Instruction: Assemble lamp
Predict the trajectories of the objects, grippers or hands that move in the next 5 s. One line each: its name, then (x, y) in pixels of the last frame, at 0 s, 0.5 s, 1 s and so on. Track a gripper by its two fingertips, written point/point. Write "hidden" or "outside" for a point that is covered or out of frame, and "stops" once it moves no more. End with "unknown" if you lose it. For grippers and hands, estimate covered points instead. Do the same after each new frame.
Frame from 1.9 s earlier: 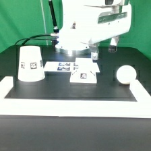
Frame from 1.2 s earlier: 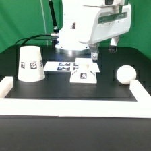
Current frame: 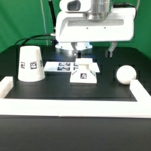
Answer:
white lamp base: (84, 72) (84, 72) (84, 72) (84, 72) (84, 72) (84, 72) (84, 72) (84, 73) (88, 77) (99, 84) (107, 87)
gripper: (80, 58)/(105, 57) (74, 59)/(98, 59) (74, 59)/(98, 59) (73, 58)/(95, 58) (73, 59)/(95, 59) (73, 64)/(94, 64) (75, 65)/(93, 65) (76, 65)/(92, 65) (78, 69)/(96, 69) (88, 77)/(107, 76) (89, 77)/(108, 76)

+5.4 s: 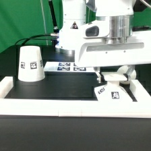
white lamp base: (113, 89) (119, 92) (123, 95) stops
gripper: (102, 81)/(122, 80) (112, 86)/(134, 85) (114, 89)/(136, 87) (111, 89)/(138, 87) (109, 84)/(137, 83) (108, 65)/(134, 63) (111, 63)/(137, 62) (116, 65)/(141, 64) (117, 66)/(141, 65) (117, 65)/(141, 65) (117, 67)/(140, 67)

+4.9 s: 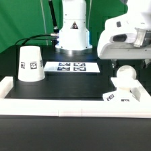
white lamp bulb: (126, 75) (126, 75) (126, 75) (126, 75) (125, 75) (125, 75) (122, 64) (121, 56) (119, 52) (117, 49) (116, 53)
gripper: (118, 67)/(141, 67) (115, 69)/(138, 69) (115, 72)/(138, 72) (114, 75)/(135, 75) (114, 76)/(132, 77) (114, 76)/(132, 77) (111, 66)/(129, 65) (110, 58)/(129, 56) (108, 62)/(128, 59) (107, 51)/(127, 49) (105, 55)/(125, 52)

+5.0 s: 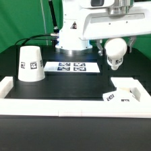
white lamp bulb: (116, 53) (115, 50) (112, 52) (116, 43) (119, 46) (122, 50) (124, 54) (125, 59) (126, 61) stops
gripper: (105, 55)/(125, 52) (106, 52)/(126, 49) (100, 51)/(120, 50) (105, 43)/(126, 42) (109, 46)/(131, 46) (111, 47)/(133, 47) (114, 53)/(135, 52) (115, 57)/(136, 56) (116, 59)/(137, 59) (114, 59)/(138, 59) (114, 59)/(139, 59)

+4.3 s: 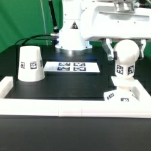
gripper: (116, 59)/(136, 59) (113, 59)/(138, 59) (115, 56)/(141, 55) (117, 50)/(142, 50) (118, 54)/(143, 52) (119, 57)/(144, 52) (114, 57)/(139, 53) (115, 56)/(136, 53) (114, 56)/(137, 53) (112, 54)/(137, 54) (114, 53)/(136, 56)

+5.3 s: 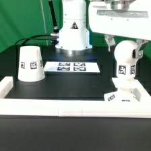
gripper: (116, 53)/(135, 57) (110, 54)/(138, 57) (113, 55)/(144, 55) (113, 59)/(141, 55) (115, 61)/(136, 54) (117, 60)/(133, 55) (115, 59)/(136, 55) (114, 58)/(140, 57) (117, 56)/(140, 59) (121, 56)/(140, 60) (117, 56)/(142, 60)

